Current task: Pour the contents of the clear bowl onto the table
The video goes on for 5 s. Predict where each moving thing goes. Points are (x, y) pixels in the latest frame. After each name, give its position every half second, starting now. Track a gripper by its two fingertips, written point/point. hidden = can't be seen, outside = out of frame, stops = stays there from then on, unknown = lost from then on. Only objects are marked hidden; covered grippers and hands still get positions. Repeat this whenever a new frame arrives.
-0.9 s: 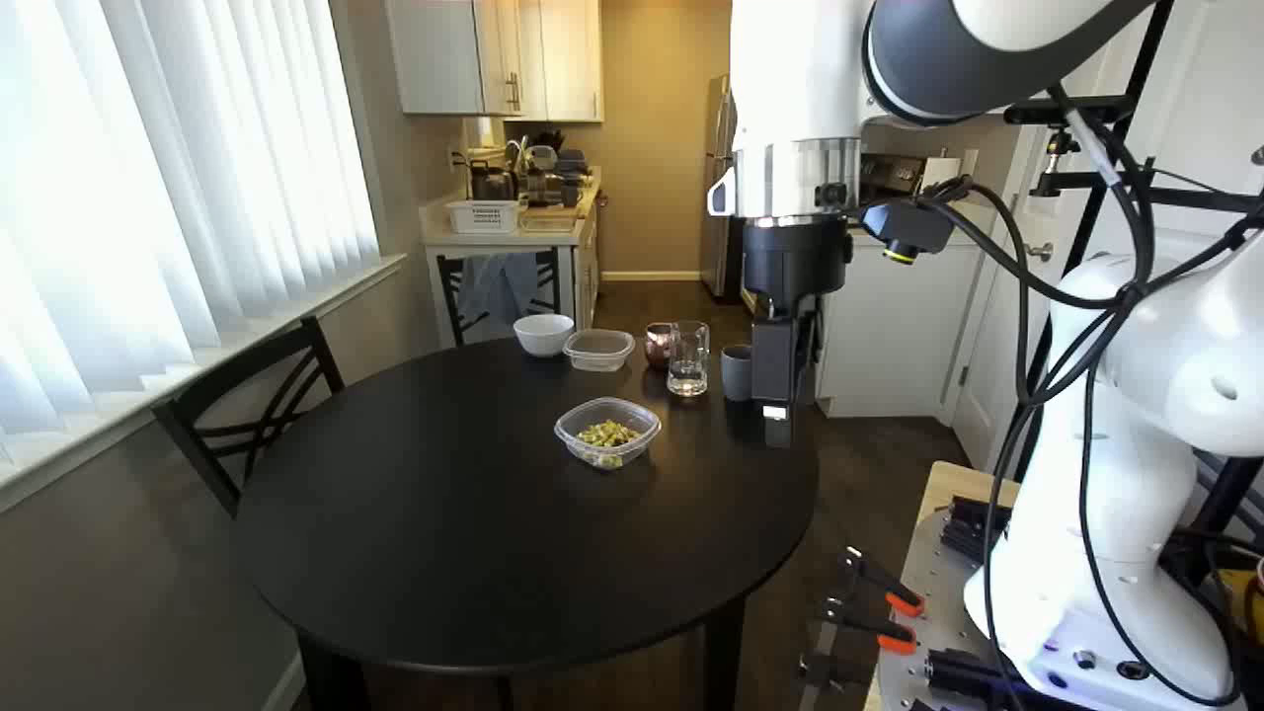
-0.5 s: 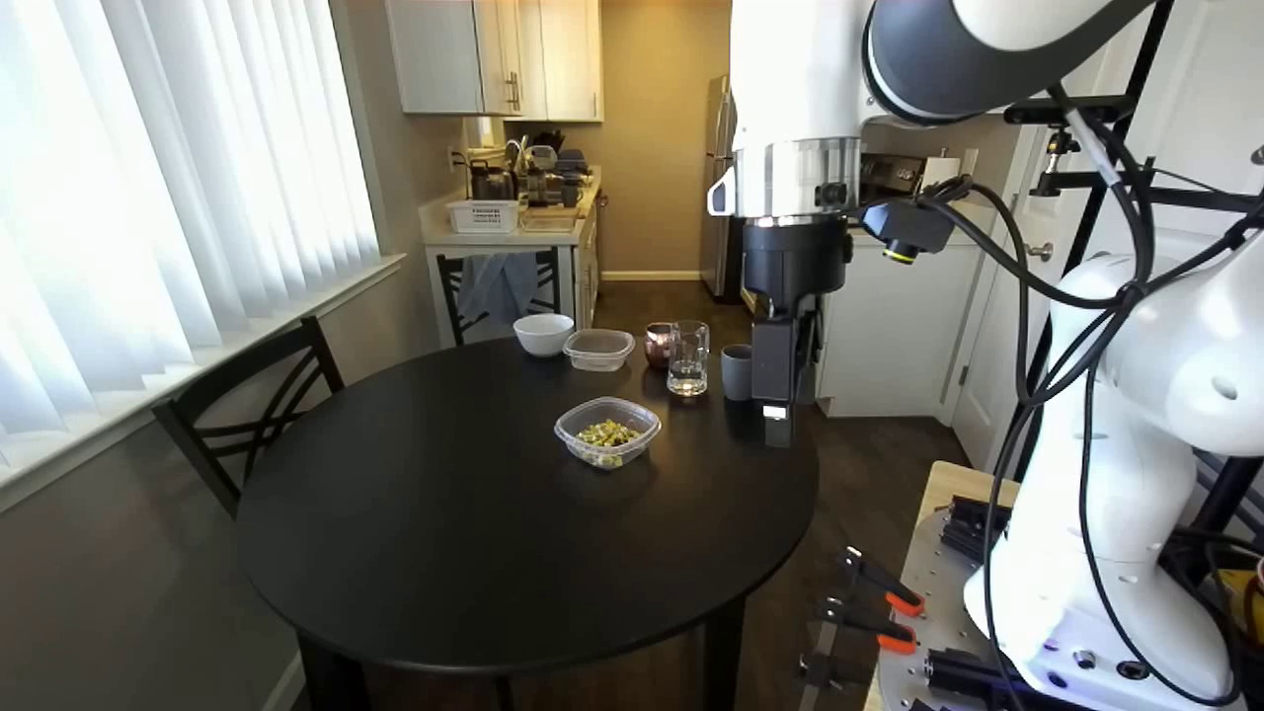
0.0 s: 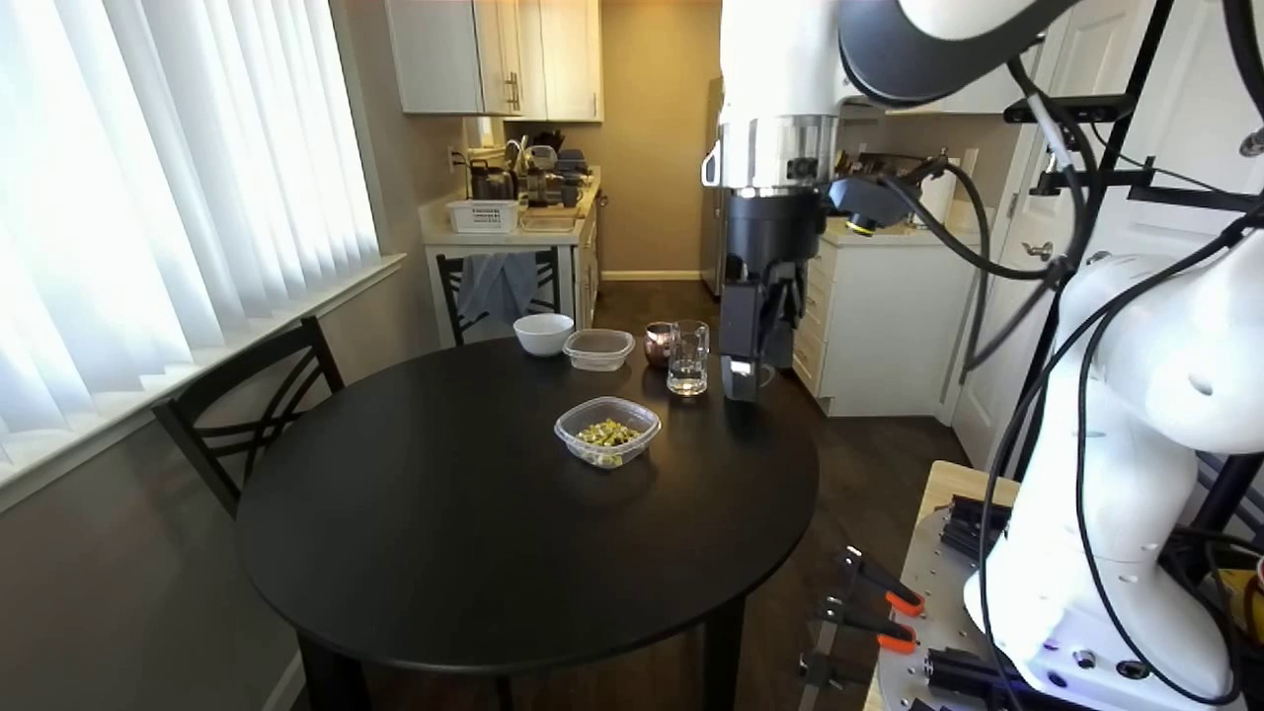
gripper: (781, 367)/(749, 399) (728, 295)/(686, 303) (676, 326)/(631, 337) (670, 320)/(625, 329) (640, 341)/(592, 345) (640, 367)/(596, 374) (672, 375)/(635, 389) (666, 392)/(631, 408) (662, 397)/(626, 413) (642, 401)/(608, 416) (644, 409)/(626, 416)

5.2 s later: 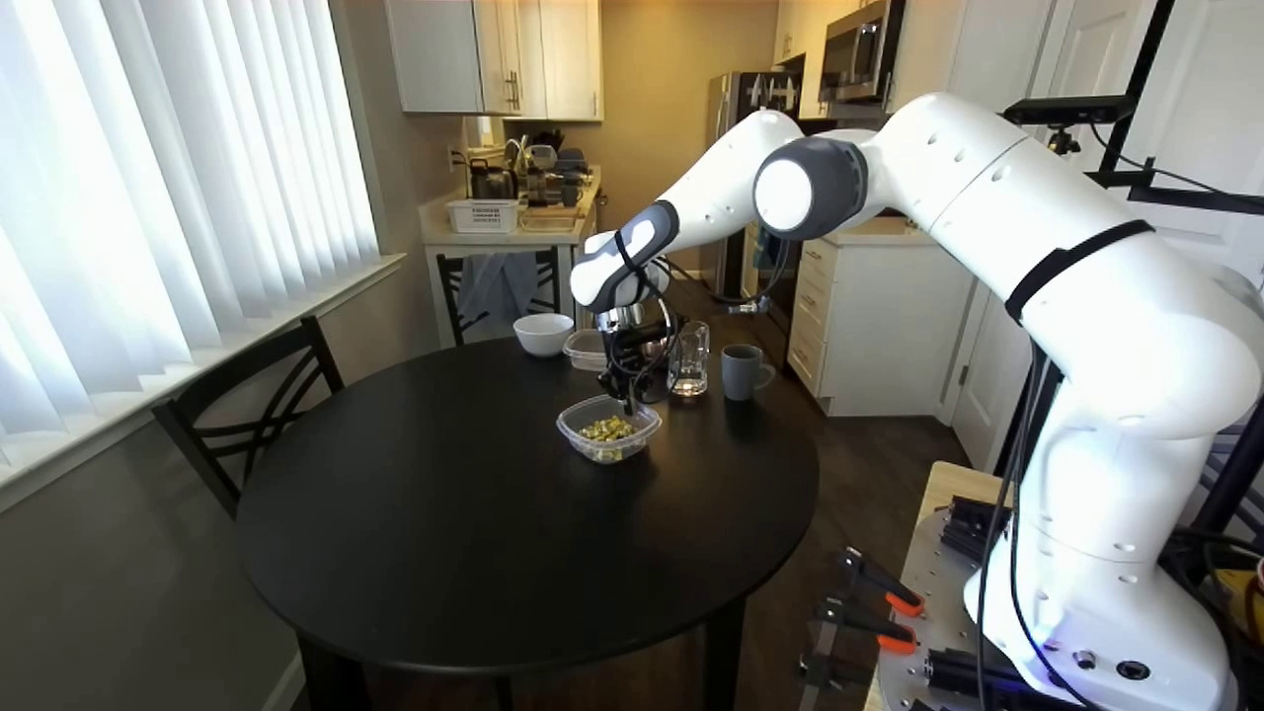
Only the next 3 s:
clear plastic bowl: (608, 429) (602, 398) (596, 367) (598, 341) (629, 335) (640, 332) (648, 330)
gold wrapped candies: (608, 431) (601, 402) (594, 374) (596, 352) (625, 359) (616, 398) (610, 427)
gripper: (641, 410)/(630, 414) (631, 393)/(627, 394) (615, 344)/(613, 345) (624, 304)/(621, 305) (651, 296)/(649, 298) stops

